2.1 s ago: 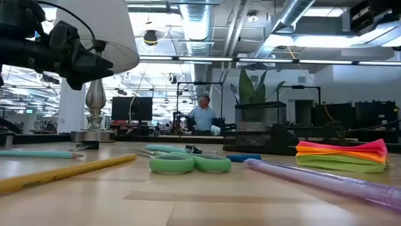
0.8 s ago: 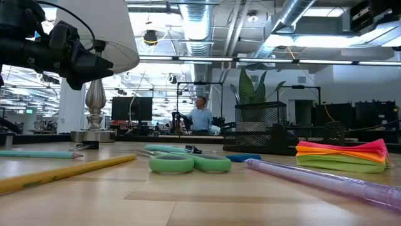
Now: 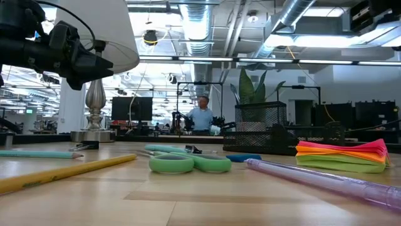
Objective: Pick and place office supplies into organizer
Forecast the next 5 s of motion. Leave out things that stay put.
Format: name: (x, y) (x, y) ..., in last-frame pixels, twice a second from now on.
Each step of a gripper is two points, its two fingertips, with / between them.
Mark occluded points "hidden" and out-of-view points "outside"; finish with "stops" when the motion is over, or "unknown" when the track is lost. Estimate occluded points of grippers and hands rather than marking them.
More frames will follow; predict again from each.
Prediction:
robot's left gripper: (113, 74)/(112, 67) (113, 73)/(112, 67) (113, 74)/(112, 67) (113, 74)/(112, 67) (113, 73)/(112, 67) (113, 74)/(112, 67) (113, 74)/(112, 67) (113, 74)/(112, 67) (113, 73)/(113, 67) (112, 67)/(105, 63) (107, 118)/(105, 116)

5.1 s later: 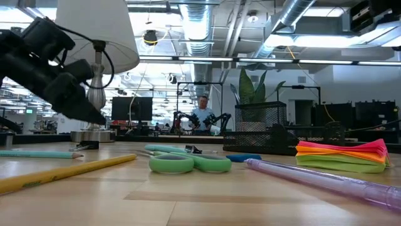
multicolored sticky note pad: (342, 156) (342, 156) (342, 156) (342, 156) (342, 156) (342, 156) (337, 155) (332, 155) (325, 153) stops
robot's left gripper: (104, 124)/(104, 122) (99, 132)/(98, 129) (103, 128)/(104, 125) (102, 129)/(105, 125) (100, 131)/(103, 127) stops
robot's right gripper: outside outside outside outside (337, 93)/(333, 98) (390, 132)/(386, 133) outside/(395, 155) (380, 148)/(369, 146) (353, 143)/(345, 142) (336, 140)/(329, 139) (347, 150)/(340, 149)

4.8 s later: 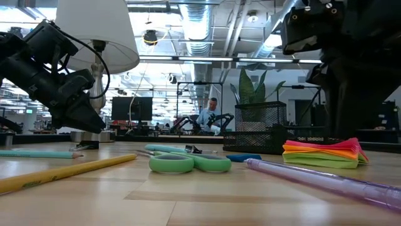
multicolored sticky note pad: (325, 153) (323, 154) (320, 154) (314, 155) (303, 146) (305, 122) (307, 116) (305, 131) (304, 145) stops
robot's left gripper: (100, 131)/(103, 128) (100, 131)/(103, 128) (100, 131)/(103, 128) (100, 131)/(103, 128) (98, 134)/(102, 131) (98, 134)/(102, 131) (98, 135)/(101, 131) (98, 135)/(101, 131) (114, 114)/(114, 106) (135, 86)/(134, 76) (107, 121)/(112, 120)
robot's right gripper: (340, 140)/(334, 140) (355, 188)/(347, 182) (345, 159)/(338, 155) (331, 166)/(326, 160) (324, 158)/(324, 158) (315, 83)/(315, 83) (312, 99)/(312, 99) (312, 111)/(312, 106) (323, 102)/(321, 94) (295, 25)/(298, 24) (277, 16)/(281, 16)

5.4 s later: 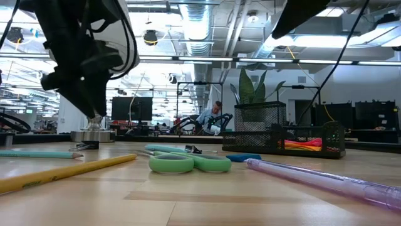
black binder clip: (86, 146) (88, 146) (87, 145) (83, 145) (82, 145) (78, 145) (87, 141) (152, 123) (216, 106) (245, 108) (249, 123)
robot's left gripper: (93, 118)/(103, 117) (88, 129)/(101, 128) (88, 144)/(102, 146) (84, 139)/(94, 144) (83, 135)/(96, 139) (70, 143)/(84, 147) (82, 143)/(91, 146) (175, 96)/(183, 93) (220, 90)/(227, 86) (258, 106)/(267, 106) (249, 120)/(257, 125)
robot's right gripper: (274, 39)/(278, 37) (270, 33)/(274, 33) (274, 38)/(277, 38) (271, 36)/(275, 36) (270, 35)/(274, 36) (270, 35)/(274, 36) (269, 34)/(273, 35) (261, 28)/(266, 30) outside outside outside

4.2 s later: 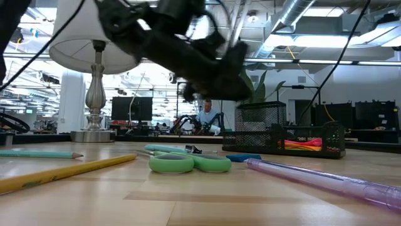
black binder clip: (242, 99) (247, 114) (251, 129) (255, 141) stops
teal pen: (168, 149) (168, 149) (168, 149) (168, 149) (168, 149) (168, 149) (168, 149) (168, 149) (168, 149) (160, 149) (152, 149)
robot's left gripper: (244, 97)/(252, 94) (252, 113)/(260, 116) (246, 125)/(256, 131) (249, 114)/(261, 121) (206, 124)/(208, 135) (171, 100)/(168, 109) (140, 75)/(145, 72) (172, 96)/(173, 94) (193, 123)/(199, 124) (186, 149)/(194, 153) (188, 149)/(197, 153)

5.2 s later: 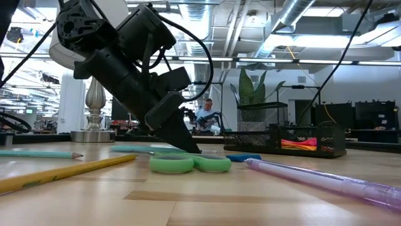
black binder clip: (200, 151) (226, 121) (246, 100) (243, 110) (242, 125) (247, 141) stops
robot's left gripper: (189, 149)/(196, 152) (209, 133)/(214, 133) (236, 101)/(241, 102) (236, 108)/(237, 111) (235, 125)/(237, 129) (237, 124)/(242, 130) (255, 102)/(259, 106) (177, 78)/(174, 76) (145, 78)/(141, 74) (115, 120)/(108, 122) (107, 144)/(100, 148)

